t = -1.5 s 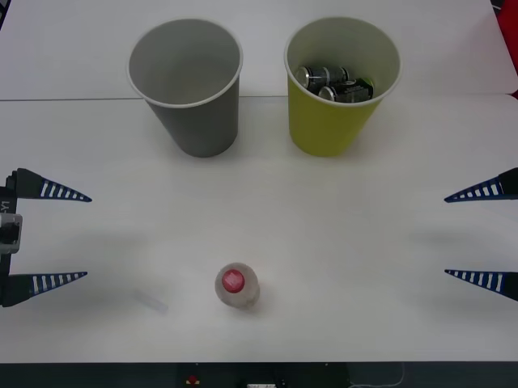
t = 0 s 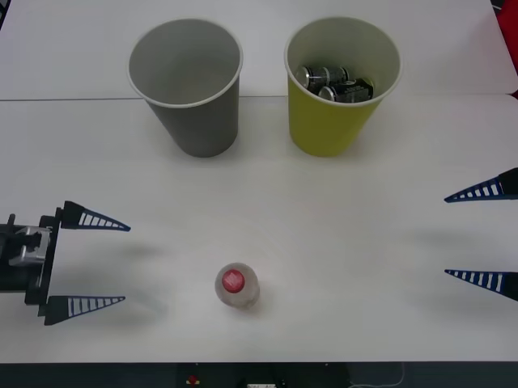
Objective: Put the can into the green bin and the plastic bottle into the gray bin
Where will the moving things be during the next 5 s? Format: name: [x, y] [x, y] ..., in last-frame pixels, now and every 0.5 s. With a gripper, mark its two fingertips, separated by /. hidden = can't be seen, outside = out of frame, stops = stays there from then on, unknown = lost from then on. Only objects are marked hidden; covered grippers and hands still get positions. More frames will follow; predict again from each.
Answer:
plastic bottle with red cap: [238, 286] [238, 286] [238, 286] [238, 286] [238, 286] [238, 284] [237, 275] [234, 260] [227, 232] [213, 188] [184, 119]
robot's left gripper: [121, 296]/[126, 233] [146, 309]/[153, 247] [176, 313]/[183, 252] [214, 310]/[217, 251] [244, 311]/[245, 253] [251, 302]/[252, 260] [251, 286]/[251, 276] [247, 270]/[246, 260] [242, 248]/[241, 238] [228, 198]/[224, 189] [203, 137]/[196, 131]

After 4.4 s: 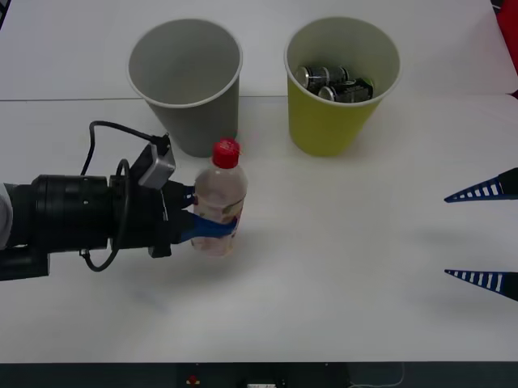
plastic bottle with red cap: [219, 202] [189, 133] [167, 60] [167, 38] [167, 16] [170, 23] [190, 72] [201, 90] [203, 95] stops
robot's left gripper: [233, 211]/[230, 202] [207, 148]/[201, 141] [186, 67]/[179, 62] [175, 15]/[166, 10] [178, 5]/[170, 1] [179, 28]/[171, 23] [200, 37]/[161, 10] [198, 40]/[166, 13] [156, 109]/[144, 63] [111, 191]/[115, 131] [81, 248]/[93, 181]

